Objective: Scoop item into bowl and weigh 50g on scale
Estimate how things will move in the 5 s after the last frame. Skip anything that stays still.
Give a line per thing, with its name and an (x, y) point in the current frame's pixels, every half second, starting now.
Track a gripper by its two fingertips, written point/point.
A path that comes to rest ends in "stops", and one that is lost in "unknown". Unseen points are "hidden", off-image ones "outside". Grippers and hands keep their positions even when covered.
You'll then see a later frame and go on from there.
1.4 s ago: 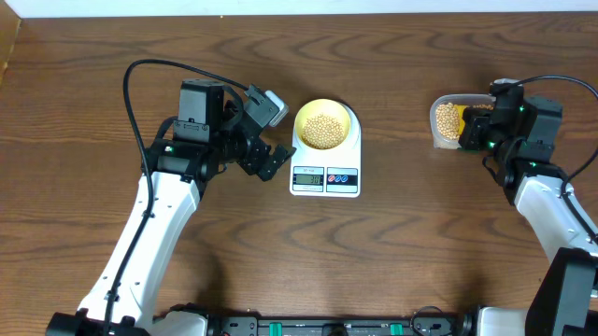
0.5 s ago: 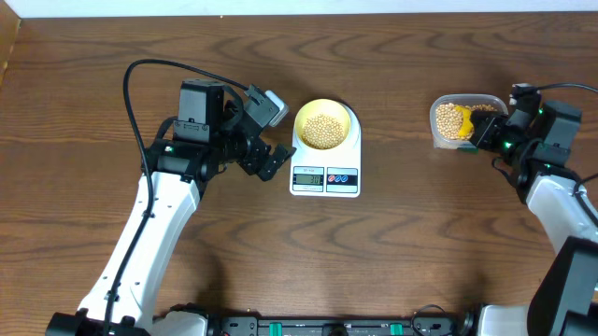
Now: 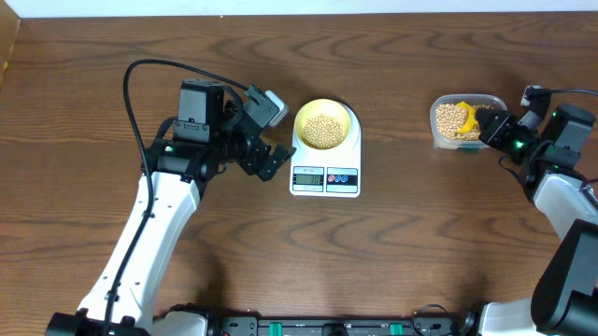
yellow scoop: (466, 117) (468, 113) (470, 110) (454, 105) (425, 101) (398, 99) (373, 101) (349, 102) (343, 104) stops
robot's right gripper: (479, 111)/(479, 111) (491, 107)/(491, 107) (491, 107)/(491, 107) (491, 98)/(491, 98) (457, 95)/(457, 95) (405, 91)/(405, 91) (367, 95)/(367, 95) (360, 96)/(360, 96) (357, 101)/(357, 101) stops

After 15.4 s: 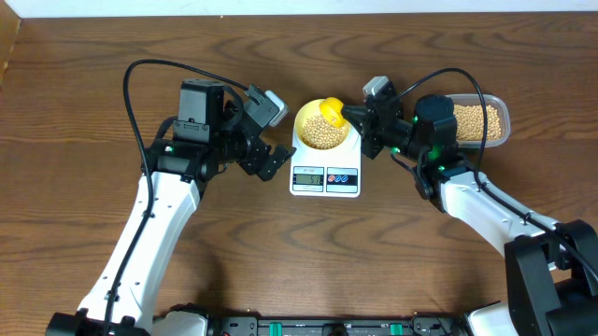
yellow scoop: (335, 112) (350, 101) (365, 90) (380, 82) (393, 85) (373, 95) (346, 106) (332, 113) (329, 118) stops
robot's right gripper: (343, 110)/(343, 110) (347, 101)/(347, 101) (369, 83)/(369, 83) (394, 79)/(394, 79) (408, 81)/(408, 81) (387, 81)/(387, 81) (343, 103)/(343, 103) (345, 108)/(345, 108) (335, 116)/(335, 116) (333, 117)/(333, 117) (335, 122)/(335, 122)

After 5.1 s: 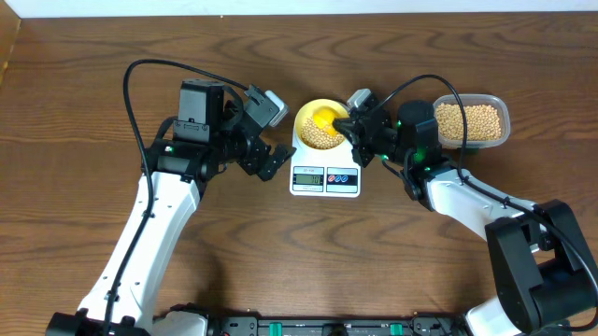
yellow scoop: (329, 121) (322, 128) (322, 128) (330, 112) (330, 112) (330, 108) (330, 107) (347, 87) (386, 69) (428, 59) (442, 64)
robot's right gripper: (334, 123)/(334, 123) (329, 128)/(329, 128) (330, 126)/(330, 126) (342, 109)/(342, 109) (342, 109)/(342, 109) (342, 106)/(342, 106) (342, 106)/(342, 106) (361, 85)/(361, 85) (403, 67)/(403, 67) (446, 59)/(446, 59) (462, 60)/(462, 60)

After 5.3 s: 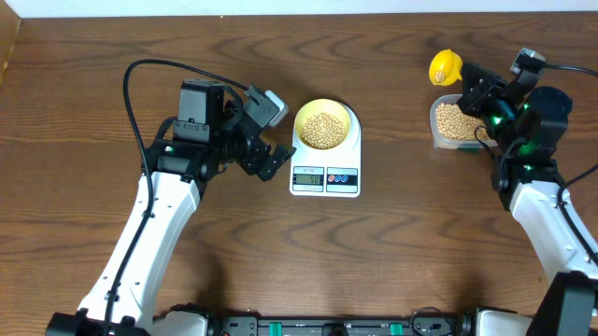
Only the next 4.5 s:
yellow scoop: (449, 69) (458, 82) (468, 89) (477, 96) (482, 105) (470, 120) (466, 123) stops
robot's right gripper: (465, 66)/(465, 66) (472, 78)/(472, 78) (476, 91)/(476, 91) (485, 98)/(485, 98) (486, 100)/(486, 100) (482, 113)/(482, 113) (477, 112)/(477, 112) (473, 110)/(482, 116) (463, 104)/(496, 122) (459, 109)/(496, 128)

